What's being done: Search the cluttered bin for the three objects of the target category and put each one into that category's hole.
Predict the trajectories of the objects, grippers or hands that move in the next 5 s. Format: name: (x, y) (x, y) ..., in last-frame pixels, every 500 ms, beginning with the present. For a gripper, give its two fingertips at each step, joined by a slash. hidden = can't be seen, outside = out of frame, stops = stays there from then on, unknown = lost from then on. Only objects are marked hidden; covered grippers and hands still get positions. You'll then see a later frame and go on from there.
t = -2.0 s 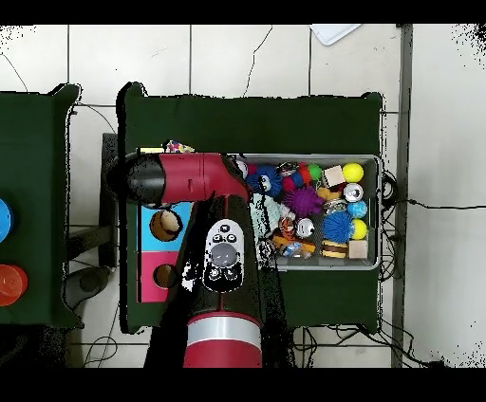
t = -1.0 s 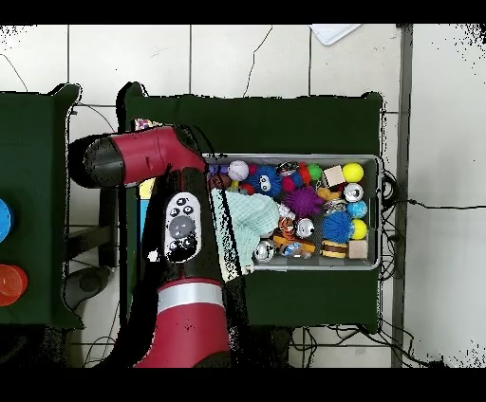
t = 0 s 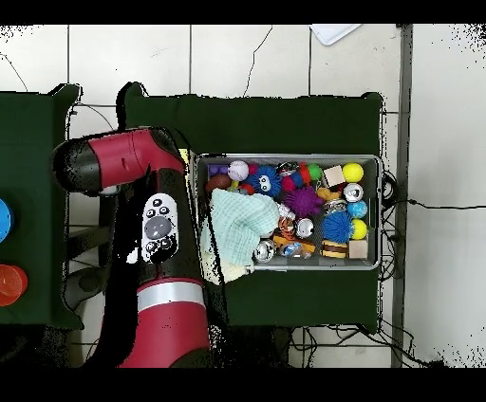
multicolored polka-dot cloth: (141, 152) (150, 152) (177, 155) (190, 161) (186, 172) (167, 181) (158, 182) (175, 187) (190, 193) (187, 171) (178, 157)
gripper: (135, 161)/(135, 161) (149, 167)/(149, 167) (183, 157)/(183, 157) (199, 158)/(199, 158) (180, 179)/(180, 179) (151, 182)/(151, 182) (146, 180)/(146, 180) (167, 183)/(167, 183) (179, 187)/(179, 187) (170, 164)/(170, 164) (156, 176)/(156, 176)

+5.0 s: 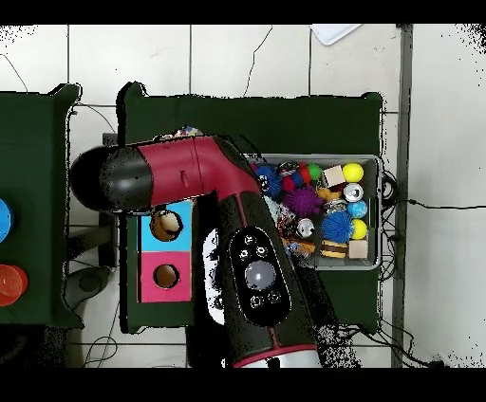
multicolored polka-dot cloth: (178, 157) (176, 156) (174, 157) (170, 159) (165, 156) (159, 148) (157, 152) (173, 154) (188, 160) (189, 166) (187, 165)
gripper: (163, 165)/(163, 165) (154, 179)/(154, 179) (158, 195)/(158, 195) (166, 204)/(166, 204) (167, 206)/(167, 206) (156, 197)/(156, 197) (127, 170)/(127, 170) (147, 152)/(147, 152) (183, 158)/(183, 158) (185, 170)/(185, 170) (164, 188)/(164, 188)

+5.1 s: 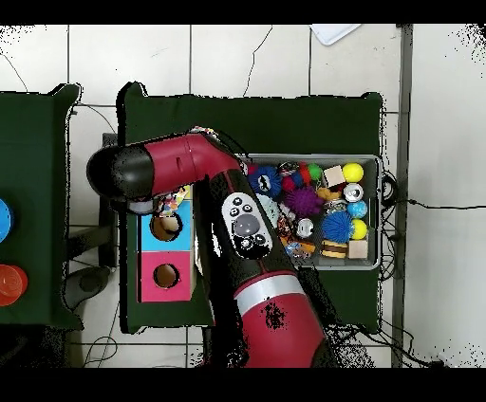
multicolored polka-dot cloth: (186, 165) (184, 161) (182, 158) (181, 156) (184, 155) (191, 155) (195, 155) (196, 157) (196, 157) stops
gripper: (157, 193)/(157, 193) (144, 173)/(144, 173) (139, 162)/(139, 162) (140, 161)/(140, 161) (146, 160)/(146, 160) (172, 159)/(172, 159) (183, 170)/(183, 170) (185, 189)/(185, 189) (181, 192)/(181, 192) (163, 181)/(163, 181) (164, 179)/(164, 179)

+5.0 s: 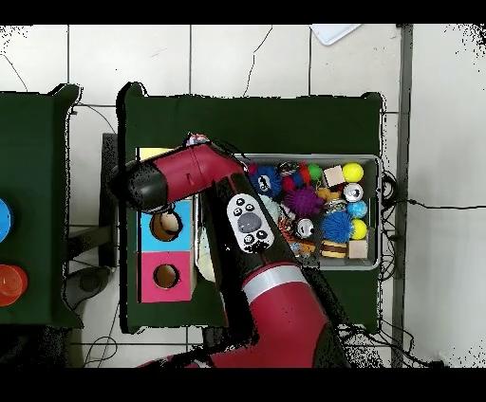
gripper: (164, 179)/(164, 179) (164, 177)/(164, 177) (163, 173)/(163, 173) (163, 170)/(164, 170) (164, 172)/(166, 171) (167, 179)/(172, 178) (165, 180)/(172, 180) (162, 180)/(171, 179) (161, 189)/(173, 188) (160, 196)/(176, 196) (172, 196)/(189, 196)

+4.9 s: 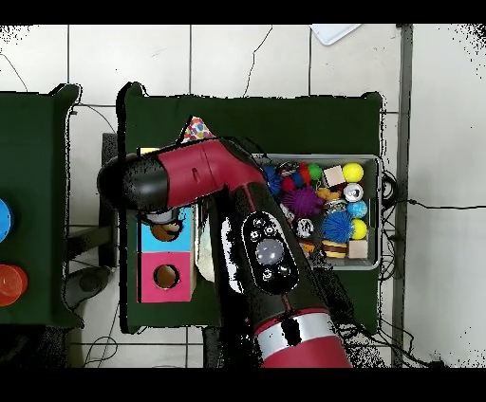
gripper: (169, 197)/(186, 196) (173, 179)/(191, 180) (173, 131)/(181, 131) (182, 105)/(182, 105) (204, 98)/(204, 98) (214, 105)/(214, 105) (208, 113)/(208, 113) (194, 134)/(194, 134) (190, 152)/(190, 152) (188, 164)/(188, 164) (176, 166)/(176, 166)

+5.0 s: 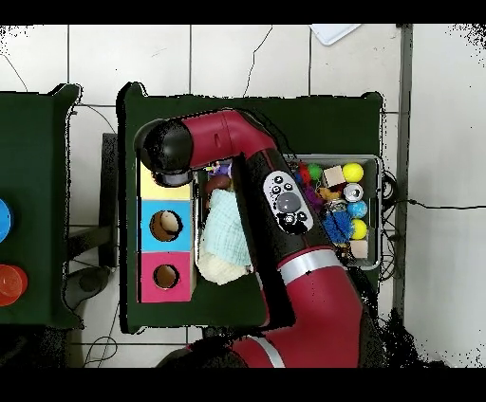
multicolored polka-dot cloth: (185, 157) (163, 153) (149, 149) (148, 149) (150, 149) (151, 149) stops
gripper: (176, 166)/(176, 166) (124, 176)/(124, 176) (103, 195)/(103, 195) (133, 201)/(133, 201) (135, 200)/(135, 200) (137, 200)/(137, 200) (140, 173)/(140, 173) (140, 140)/(140, 140) (154, 115)/(154, 115) (181, 100)/(181, 100) (197, 97)/(197, 97)

